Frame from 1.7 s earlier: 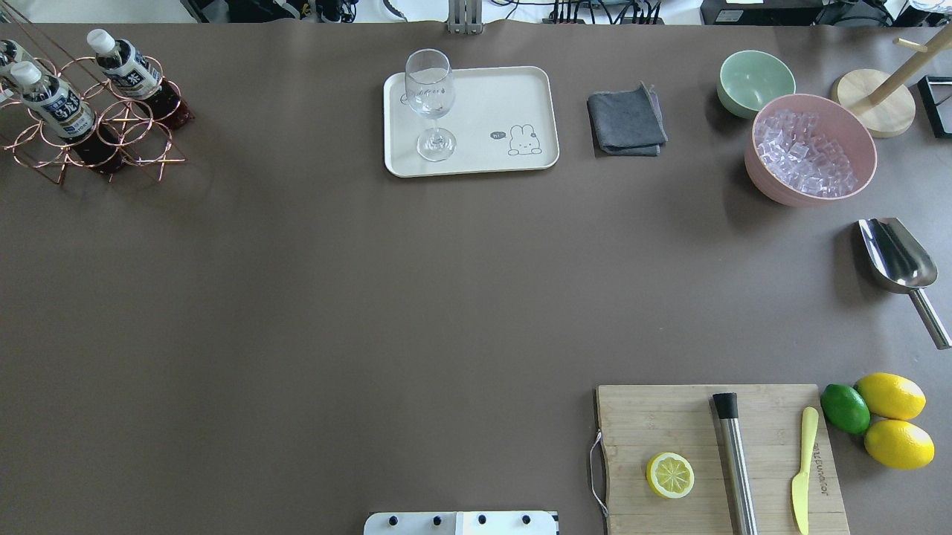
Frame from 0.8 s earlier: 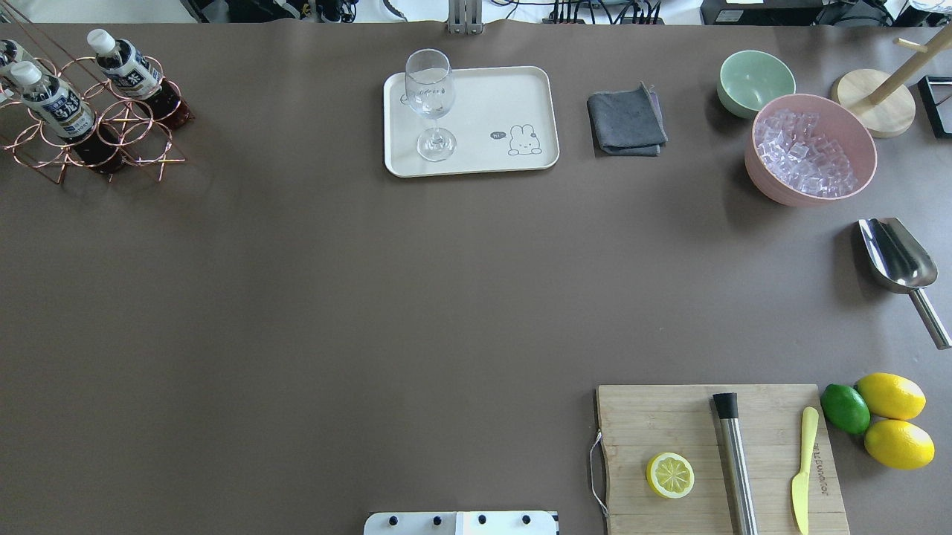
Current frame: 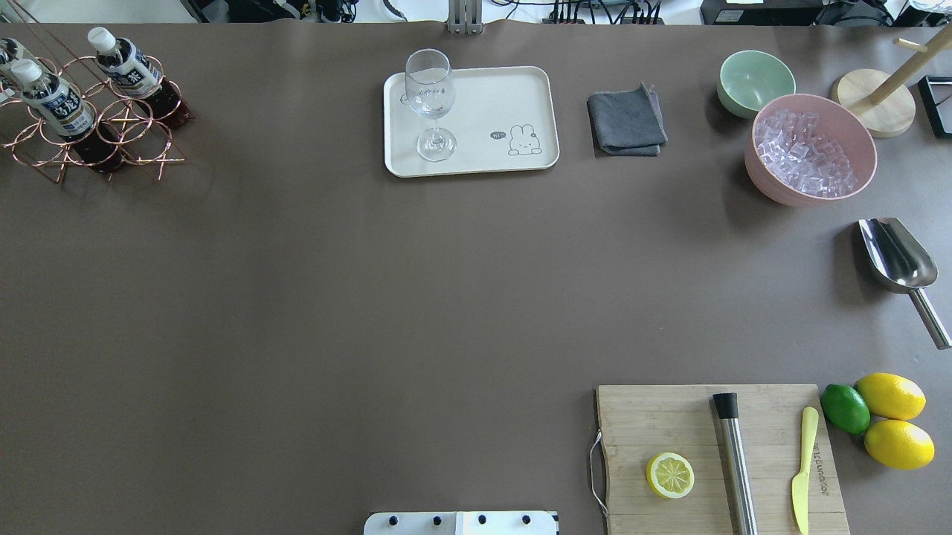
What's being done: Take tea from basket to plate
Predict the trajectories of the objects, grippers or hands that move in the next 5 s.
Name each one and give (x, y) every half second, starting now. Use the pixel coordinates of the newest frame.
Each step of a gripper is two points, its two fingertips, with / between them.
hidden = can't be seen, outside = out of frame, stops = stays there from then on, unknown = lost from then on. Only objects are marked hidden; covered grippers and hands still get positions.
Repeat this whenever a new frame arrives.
copper wire bottle basket: (86, 111) (83, 97) (108, 119) (202, 156) (303, 199) (404, 243) (441, 284) (466, 310) (469, 321) (468, 337) (466, 340)
tea bottle with white cap: (143, 80) (145, 65) (183, 83) (285, 127) (383, 168) (477, 206) (513, 249) (536, 274) (538, 283) (535, 302) (533, 306)
tea bottle with white cap: (70, 119) (67, 108) (95, 132) (198, 177) (300, 222) (398, 267) (438, 309) (463, 334) (467, 343) (466, 361) (462, 364)
tea bottle with white cap: (30, 77) (29, 61) (49, 76) (152, 115) (249, 158) (341, 202) (376, 244) (400, 269) (404, 279) (403, 298) (401, 300)
robot's left gripper: outside outside outside (95, 27)/(104, 9) (249, 85)/(256, 67) (360, 150)/(366, 131) (431, 227)/(435, 209) (451, 248)/(454, 229) (458, 267)/(462, 248) (456, 274)/(460, 255) (450, 275)/(453, 256)

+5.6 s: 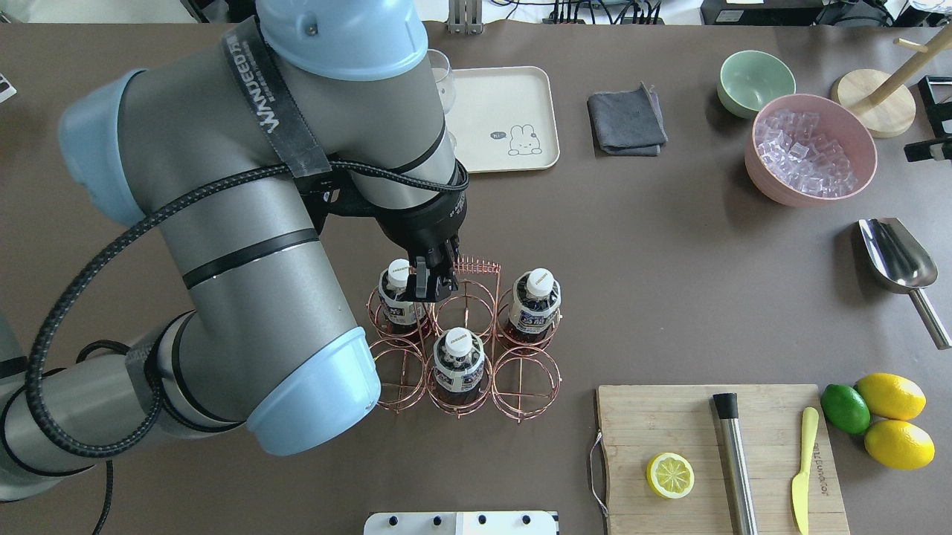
copper wire bottle basket: (464, 343) (460, 322) (441, 307) (450, 318) (458, 328) stops
tea bottle with white cap: (531, 311) (525, 282) (508, 264) (515, 274) (522, 284) stops
tea bottle with white cap: (458, 369) (456, 345) (440, 327) (448, 340) (457, 352) stops
tea bottle with white cap: (400, 302) (393, 285) (376, 265) (383, 279) (391, 293) stops
robot's left gripper: (441, 279)/(444, 261) (433, 255)/(435, 236) (435, 261)/(437, 242) stops
robot's right gripper: (842, 141)/(865, 108) (720, 168)/(745, 133) (656, 213)/(677, 166) (606, 248)/(632, 192) (570, 271)/(600, 213) (535, 272)/(566, 214) (520, 276)/(552, 220) (504, 278)/(535, 225) (507, 269)/(538, 219) (525, 242)/(557, 195) (515, 249)/(548, 206)

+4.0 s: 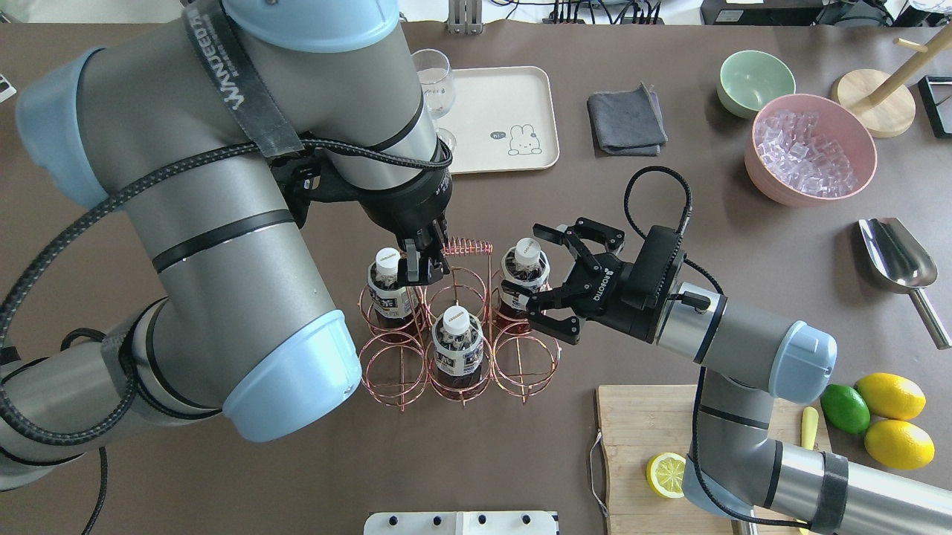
copper wire bottle basket: (458, 328) (458, 328) (458, 328) (458, 328) (458, 328) (458, 328) (458, 328) (458, 328) (457, 318) (455, 305) (442, 281)
tea bottle with white cap: (522, 284) (522, 283) (521, 283) (521, 282) (521, 282) (521, 281) (521, 277) (521, 273) (541, 231) (566, 178) (587, 124)
tea bottle with white cap: (457, 352) (457, 352) (457, 352) (457, 352) (457, 352) (457, 352) (457, 352) (457, 352) (455, 341) (453, 327) (439, 304)
tea bottle with white cap: (391, 293) (391, 293) (391, 293) (391, 293) (391, 293) (391, 293) (391, 293) (391, 293) (389, 286) (387, 278) (374, 259)
robot's left gripper: (436, 264)/(437, 246) (436, 264)/(437, 246) (436, 265)/(437, 246) (436, 265)/(438, 246) (436, 264)/(438, 246) (437, 265)/(438, 246) (437, 264)/(439, 246) (436, 264)/(438, 245) (436, 264)/(438, 245) (432, 258)/(434, 239) (346, 161)/(348, 143)
robot's right gripper: (508, 269)/(538, 219) (525, 241)/(557, 195) (514, 250)/(548, 207) (503, 261)/(536, 218) (505, 259)/(538, 219) (502, 252)/(530, 219) (506, 240)/(519, 224) (507, 219)/(522, 202) (543, 143)/(560, 125) (579, 85)/(597, 68) (562, 27)/(579, 13)

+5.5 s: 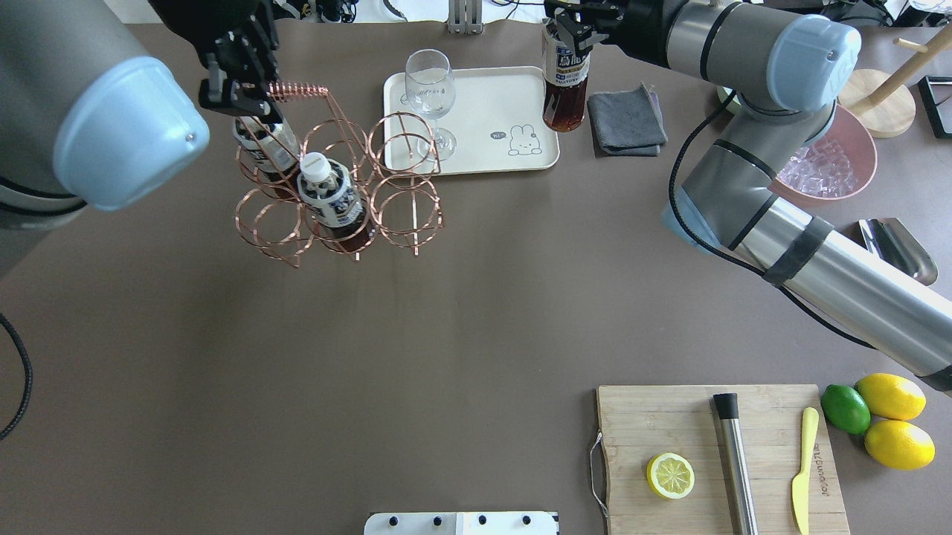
copper wire bottle basket: (338, 180) (229, 159) (117, 105) (70, 82) (72, 106) (76, 120) stops
tea bottle with white cap: (565, 65) (556, 24) (530, 61) (515, 87) (509, 98) stops
tea bottle with white cap: (336, 204) (217, 176) (92, 117) (40, 92) (36, 113) (37, 124) stops
tea bottle with white cap: (272, 153) (171, 120) (64, 67) (23, 47) (26, 58) (27, 65) stops
robot's left gripper: (171, 56)/(178, 39) outside outside outside outside outside outside outside outside outside outside
robot's right gripper: outside outside (520, 5)/outside (512, 29)/(529, 22) (506, 37)/(525, 30) (491, 45)/(539, 25) (483, 42)/(534, 19) (493, 76)/(544, 49) (533, 166)/(579, 134) (612, 242)/(654, 215) (737, 265)/(781, 249)

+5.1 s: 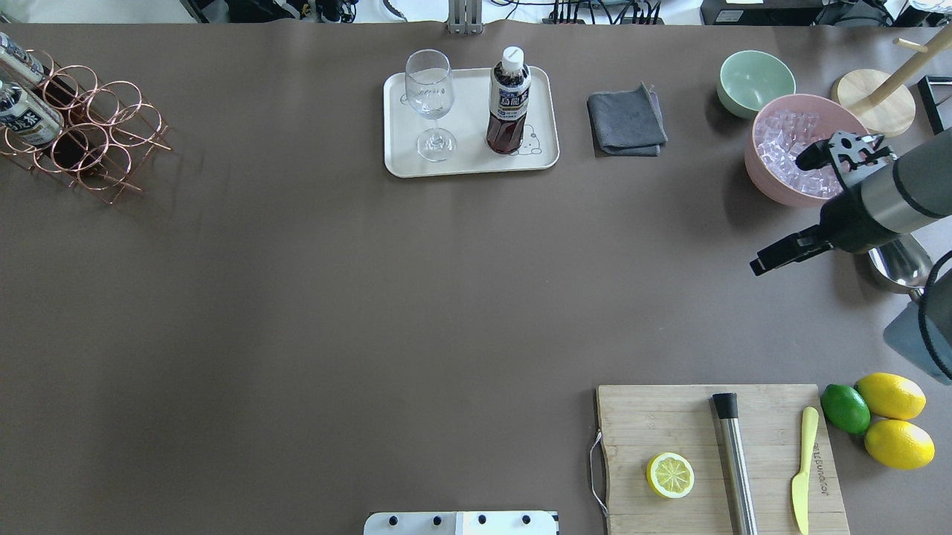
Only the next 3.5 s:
robot's right gripper: (762, 268)/(808, 254) (946, 288)/outside outside outside outside outside stops

